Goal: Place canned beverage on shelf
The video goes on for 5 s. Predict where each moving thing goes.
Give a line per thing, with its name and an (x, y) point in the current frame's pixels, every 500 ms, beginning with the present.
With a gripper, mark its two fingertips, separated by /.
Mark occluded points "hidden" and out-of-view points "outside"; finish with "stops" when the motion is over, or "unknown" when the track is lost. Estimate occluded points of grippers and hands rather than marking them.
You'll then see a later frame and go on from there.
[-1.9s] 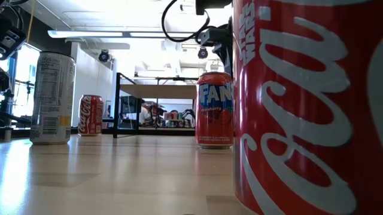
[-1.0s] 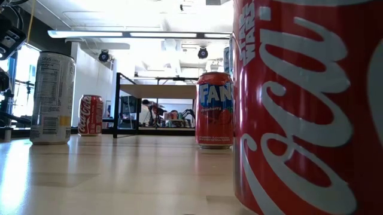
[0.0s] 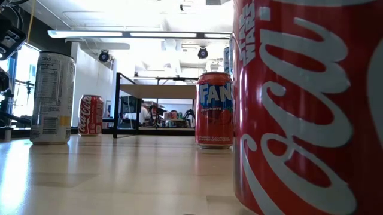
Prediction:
robot's left gripper: outside outside outside outside (73, 7)/outside (83, 13)/outside outside outside outside outside (195, 21)/outside
robot's right gripper: outside/(353, 13) outside/(359, 65) outside outside stops

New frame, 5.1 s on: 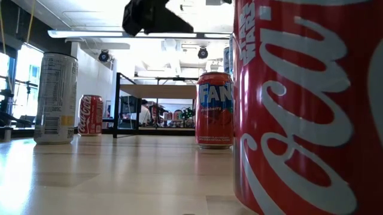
robot's left gripper: (193, 29)/(229, 2) (157, 7)/outside (129, 30)/outside outside outside outside outside (41, 33)/(44, 21) (62, 53)/(71, 50) (64, 67)/(76, 67) (58, 68)/(68, 68)

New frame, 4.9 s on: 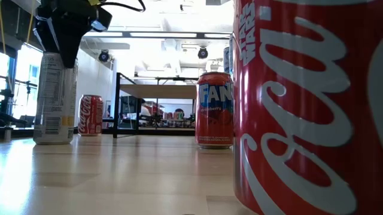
white Celsius can: (56, 99) (47, 94) (75, 75) (96, 86) (101, 97) (111, 89) (102, 96) stops
robot's left gripper: (60, 69)/(71, 69) (56, 64)/(56, 59) (92, 47)/(69, 40) (108, 58)/(82, 59) (121, 64)/(90, 65) (129, 57)/(97, 58) (123, 58)/(89, 55) (126, 47)/(90, 44) (115, 31)/(75, 14) (113, 58)/(105, 45) (115, 59)/(113, 47)

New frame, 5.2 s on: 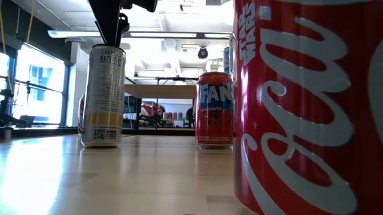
white Celsius can: (104, 96) (105, 96) (105, 96) (102, 95) (94, 94) (93, 94) (94, 94) (96, 94) stops
robot's left gripper: (114, 59)/(113, 48) (112, 51)/(110, 41) (110, 71)/(110, 63) (106, 68)/(104, 60) (110, 66)/(83, 59) (113, 64)/(86, 63) (116, 65)/(85, 64) (127, 58)/(87, 59) (114, 3)/outside outside (118, 19)/(124, 0)

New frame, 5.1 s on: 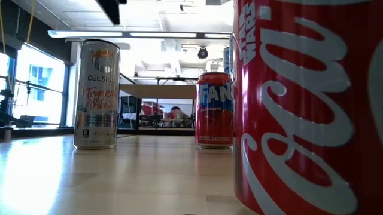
white Celsius can: (98, 94) (98, 94) (98, 94) (96, 94) (96, 93) (95, 92) (109, 84) (125, 84) (129, 94) (130, 105) (135, 105)
robot's left gripper: (117, 26)/(124, 9) (104, 46)/(110, 36) (103, 55)/(108, 46) (100, 54)/(107, 43) (99, 59)/(106, 49) (98, 56)/(103, 49) (107, 46)/(113, 36) (126, 54)/(130, 45) (128, 69)/(129, 63) (136, 80)/(135, 76) (136, 79)/(136, 75)

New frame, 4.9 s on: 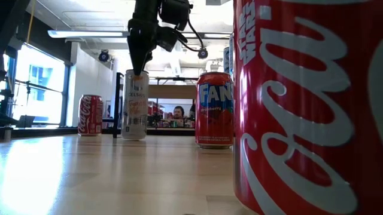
robot's left gripper: (136, 79)/(136, 75) (136, 77)/(135, 72) (136, 69)/(136, 64) (133, 29)/(147, 25) (129, 33)/(155, 29) (123, 59)/(151, 56) (110, 60)/(138, 56) (111, 62)/(139, 56) (113, 76)/(141, 71) (128, 87)/(153, 82) (122, 95)/(147, 92)

